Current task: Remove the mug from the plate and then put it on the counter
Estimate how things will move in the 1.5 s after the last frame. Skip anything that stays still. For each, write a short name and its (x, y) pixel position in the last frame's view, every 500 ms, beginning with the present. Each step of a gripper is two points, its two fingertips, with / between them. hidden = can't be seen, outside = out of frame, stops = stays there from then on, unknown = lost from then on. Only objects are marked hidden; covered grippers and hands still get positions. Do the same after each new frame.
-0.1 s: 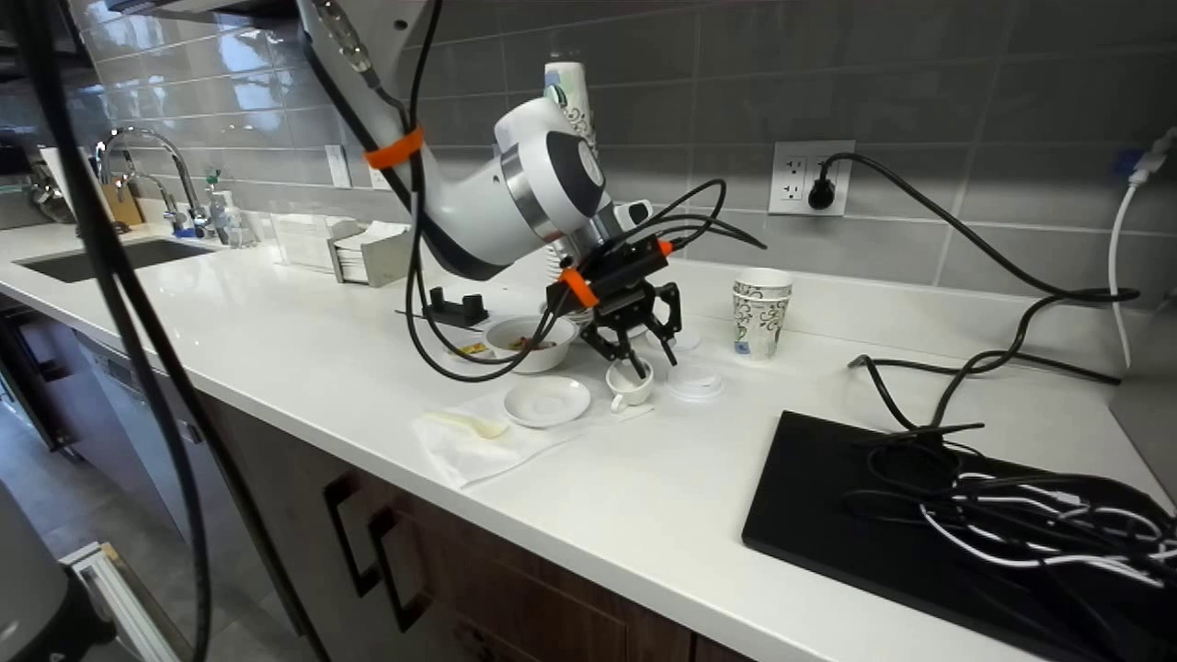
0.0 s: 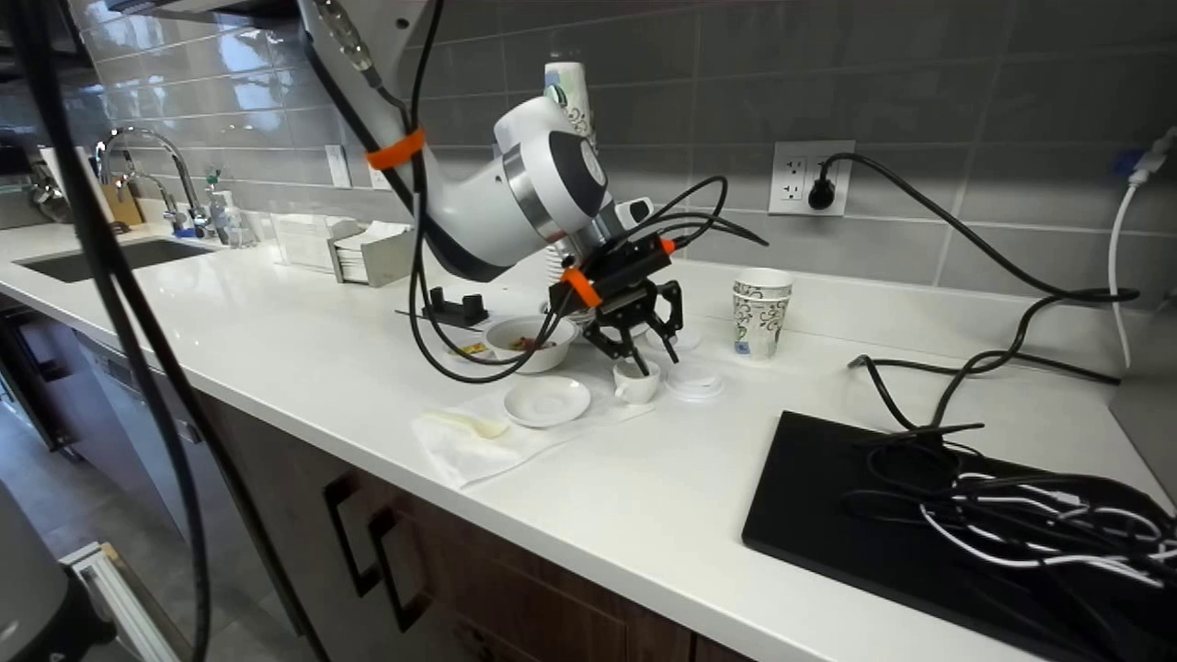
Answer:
gripper: (674, 357)/(648, 369) (678, 354)/(653, 365) (663, 348)/(637, 360) (643, 336)/(610, 348)

